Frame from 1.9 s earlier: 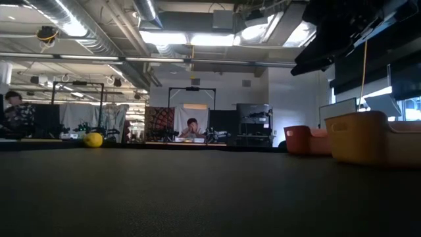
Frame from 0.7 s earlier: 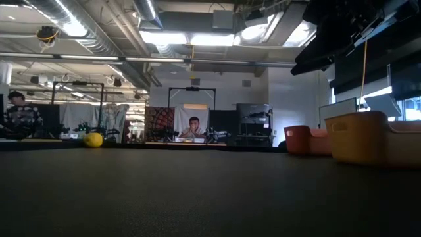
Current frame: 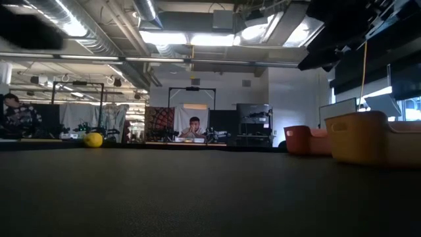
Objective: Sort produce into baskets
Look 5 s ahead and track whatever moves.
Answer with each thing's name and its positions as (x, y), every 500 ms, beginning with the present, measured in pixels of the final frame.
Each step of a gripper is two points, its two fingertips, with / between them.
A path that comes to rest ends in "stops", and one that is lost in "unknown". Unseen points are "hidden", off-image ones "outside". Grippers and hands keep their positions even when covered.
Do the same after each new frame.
red strawberry: hidden (130, 45) (213, 36) (239, 39) hidden hidden hidden hidden (245, 100) (191, 153) (196, 154)
left gripper: outside (118, 51)/(140, 42) (208, 44)/(221, 33) (245, 33)/(249, 24) (261, 1)/(257, 0) (262, 0)/(255, 1) (262, 0)/(255, 1) (261, 0)/(254, 2) (245, 28)/(237, 27) (210, 97)/(206, 90) (189, 145)/(190, 140)
right gripper: (298, 67)/(307, 50) (300, 62)/(311, 38) (304, 68)/(313, 43) (303, 55)/(312, 31) (294, 27)/(307, 3) (279, 6)/(287, 1) (269, 0)/(276, 0) (272, 1)/(279, 0) (299, 28)/(304, 21) (309, 68)/(315, 56) (305, 81)/(313, 65)

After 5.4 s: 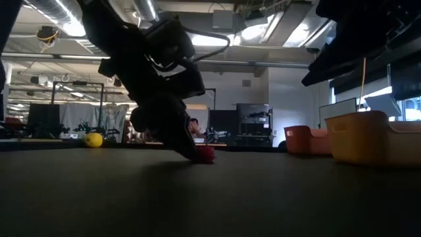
red strawberry: (204, 155) (207, 155) (209, 153) (210, 151) (228, 84) (247, 22) hidden hidden hidden (316, 58) hidden
left gripper: (201, 162)/(199, 155) (206, 162)/(203, 156) (209, 160)/(206, 154) (212, 157)/(207, 150) (229, 88)/(225, 83) (250, 25)/(247, 25) (254, 12)/(250, 14) (253, 11)/(249, 14) (240, 10)/(241, 28) (214, 40)/(216, 53) (212, 43)/(215, 57)
right gripper: (302, 82)/(309, 68) (303, 84)/(312, 70) (303, 85)/(312, 70) (303, 85)/(312, 70) (296, 74)/(304, 57) (267, 35)/(273, 10) (256, 23)/(259, 2) (249, 16)/(250, 5) (244, 21)/(246, 13) (308, 65)/(309, 53) (351, 107)/(355, 103)

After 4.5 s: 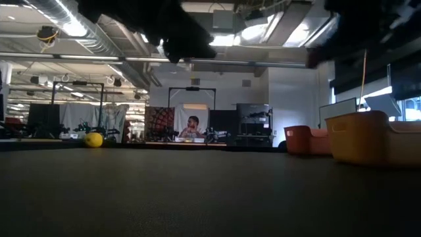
left gripper: (214, 40)/(216, 53) (212, 43)/(215, 57) (212, 47)/(214, 60) (203, 65)/(205, 74) (168, 102)/(177, 102) (135, 110)/(149, 116) (107, 115)/(122, 123) (95, 123)/(109, 133) (91, 133)/(101, 147) (90, 135)/(96, 146) (92, 134)/(96, 145)
right gripper: (308, 65)/(309, 53) (351, 107)/(355, 103) (370, 127)/(379, 127) (352, 107)/(359, 105) (313, 75)/(306, 64) (301, 78)/(296, 68) (299, 78)/(293, 68) (299, 78)/(293, 68) (299, 79)/(294, 69) stops

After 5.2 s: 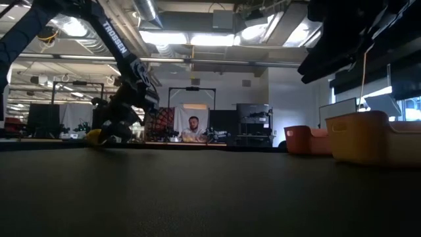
yellow lemon: (96, 137) (119, 127) (146, 115) (180, 107) (226, 79) (242, 55) (259, 30) (259, 20) (259, 18) (261, 16) hidden
left gripper: (94, 132)/(98, 144) (117, 123)/(120, 134) (146, 109)/(149, 120) (178, 101)/(184, 111) (220, 76)/(233, 78) (236, 62)/(248, 46) (251, 47)/(264, 14) (253, 39)/(264, 4) (254, 37)/(261, 1) (250, 39)/(251, 3) (237, 44)/(235, 9)
right gripper: (301, 81)/(297, 70) (305, 83)/(304, 72) (309, 86)/(310, 75) (311, 87)/(314, 72) (305, 86)/(307, 69) (290, 58)/(293, 38) (276, 30)/(279, 7) (265, 24)/(260, 11) (262, 23)/(256, 15) (263, 22)/(257, 14) outside

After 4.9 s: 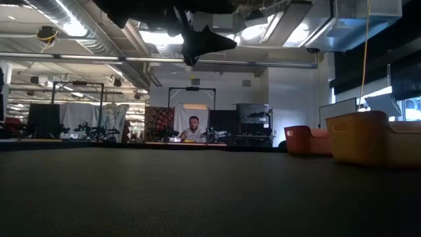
left gripper: (237, 44)/(236, 9) (236, 46)/(235, 11) (236, 47)/(234, 13) (236, 47)/(234, 13) (234, 43)/(232, 10) (198, 36)/(176, 2) (110, 53)/(66, 13) (38, 55)/(0, 23) outside outside outside

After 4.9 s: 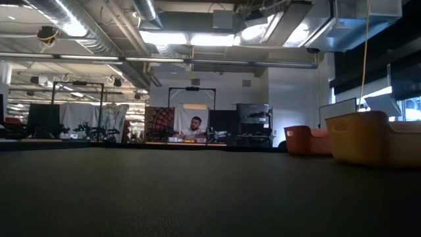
left gripper: outside outside outside outside outside outside outside outside (237, 0)/(243, 0) (234, 2)/(238, 0) (230, 6)/(228, 0)

